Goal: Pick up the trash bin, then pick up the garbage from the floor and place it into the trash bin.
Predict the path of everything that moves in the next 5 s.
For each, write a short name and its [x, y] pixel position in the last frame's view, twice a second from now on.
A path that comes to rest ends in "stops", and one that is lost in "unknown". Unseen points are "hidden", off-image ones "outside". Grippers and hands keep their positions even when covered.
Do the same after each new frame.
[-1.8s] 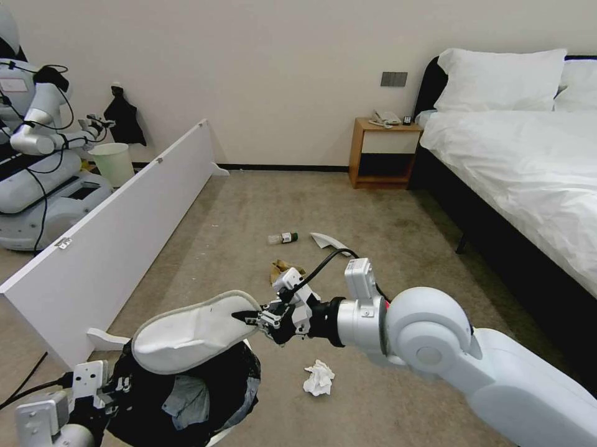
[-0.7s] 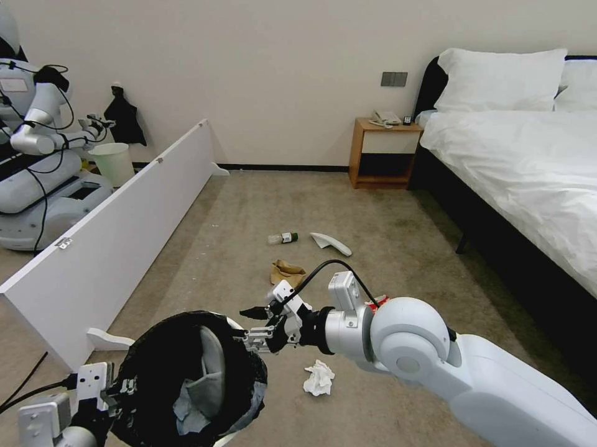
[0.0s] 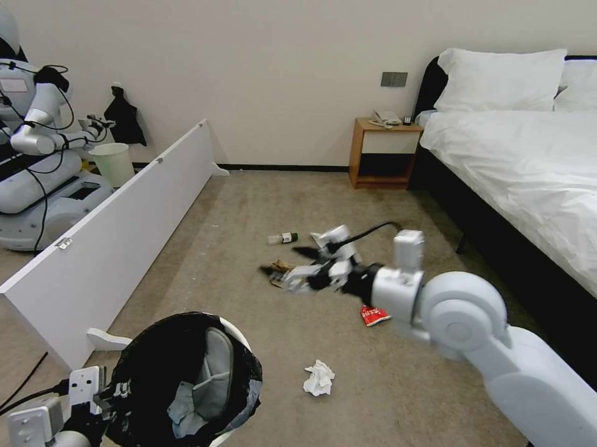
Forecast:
crumpled white tissue: [319, 378] [319, 378] [319, 378] [319, 378] [319, 378] [319, 378] [319, 378] [319, 375] [318, 359] [317, 344] [246, 318]
robot's right gripper: [289, 261] [359, 280] [349, 335] [336, 363] [332, 369] [329, 374] [327, 379] [327, 380] [328, 378] [327, 340] [263, 256]

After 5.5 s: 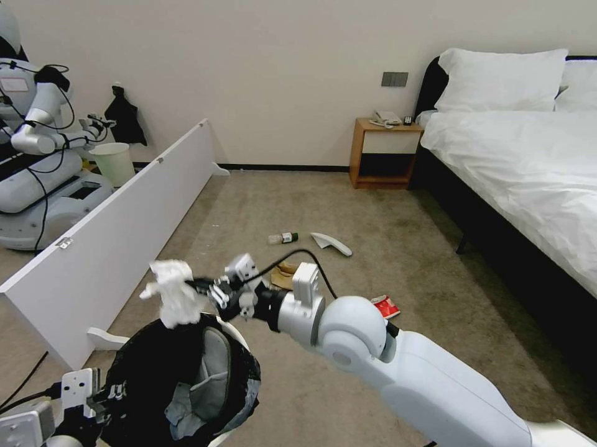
crumpled white tissue: [175, 293] [191, 350] [190, 376] [194, 397] [186, 393] [182, 393] [186, 394] [190, 392] stops
crushed red soda can: hidden hidden hidden hidden hidden [238, 372] [241, 372] [253, 371] [271, 368] [291, 366] [293, 366]
robot's left gripper: [119, 382] [119, 385] [123, 388] [125, 389] [119, 387] [105, 392] [113, 393] stops
robot's right gripper: [198, 290] [215, 342] [196, 353] [201, 351] [241, 284] [367, 285] [426, 317] [439, 322] stops

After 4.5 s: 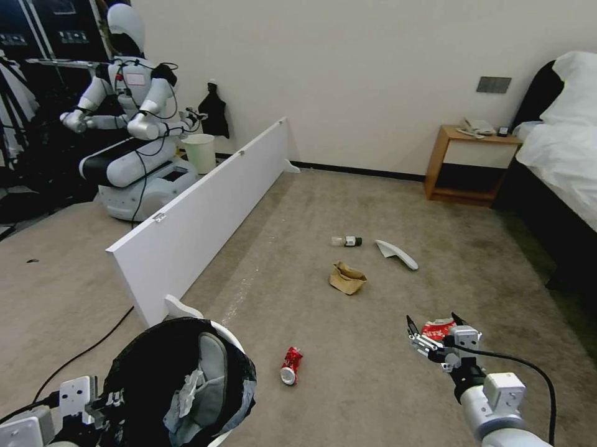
crushed red soda can: [291, 366] [293, 366] [294, 366] [294, 368] [295, 372] [296, 378] [296, 385] [296, 392] [296, 399] stops
robot's left gripper: [116, 391] [117, 391] [120, 391] [120, 391] [121, 391] [121, 390] [121, 390] [121, 390] [121, 391] [118, 395] [114, 403]
robot's right gripper: [435, 323] [436, 321] [437, 328] [437, 327] [435, 327] [434, 327] [432, 327] [431, 327] [429, 327] [373, 352] [328, 380]

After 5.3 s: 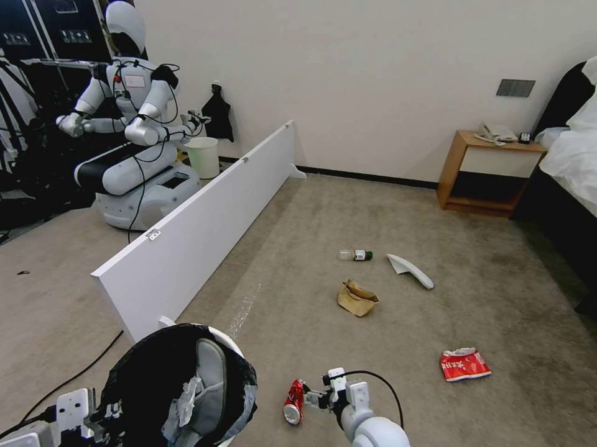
crushed red soda can: [296, 402] [296, 402] [296, 402] [296, 402] [296, 402] [295, 402] [295, 400] [302, 384] [303, 354] [285, 270] [191, 237]
robot's right gripper: [321, 386] [299, 388] [292, 388] [298, 392] [296, 397] [298, 398] [298, 393] [300, 388] [312, 353] [298, 266] [197, 217]

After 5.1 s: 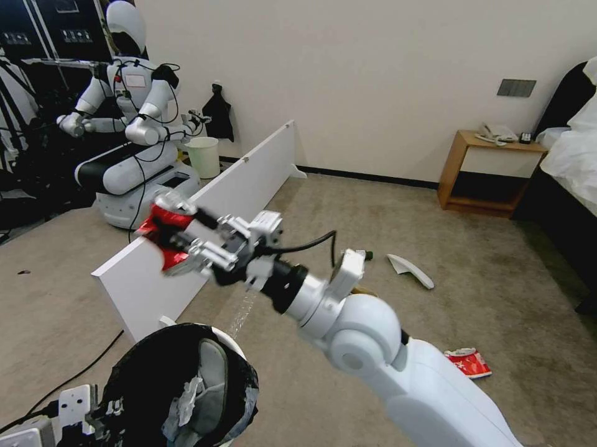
white trash bin with black liner: [179, 394] [178, 380] [175, 373] [177, 372] [180, 372] [185, 370] [190, 370] [192, 374] stops
white slipper: [209, 386] [209, 366] [207, 360] [208, 360] [212, 360] [216, 357] [221, 356] [223, 362] stops
crumpled white tissue: [189, 400] [190, 378] [188, 374] [179, 385] [175, 392] [177, 389] [181, 389] [183, 394] stops
crushed red soda can: [169, 233] [154, 294] [178, 316] [184, 376] [189, 410] [194, 408] [199, 407] [201, 413] stops
robot's left gripper: [116, 399] [115, 376] [113, 371] [115, 372] [116, 373] [121, 369] [131, 363] [131, 370] stops
robot's right gripper: [183, 225] [169, 286] [187, 311] [175, 316] [177, 302] [373, 239] [472, 318] [484, 343] [479, 355] [474, 354] [472, 355]

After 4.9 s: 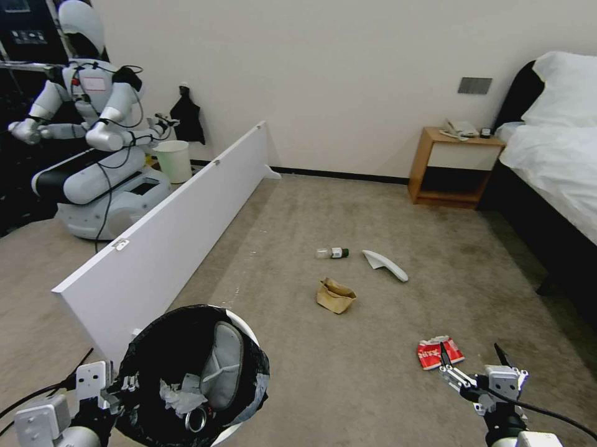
robot's right gripper: [472, 355] [473, 356] [471, 359] [470, 357] [468, 356] [466, 355] [466, 355] [465, 354] [466, 353] [474, 364] [467, 407]

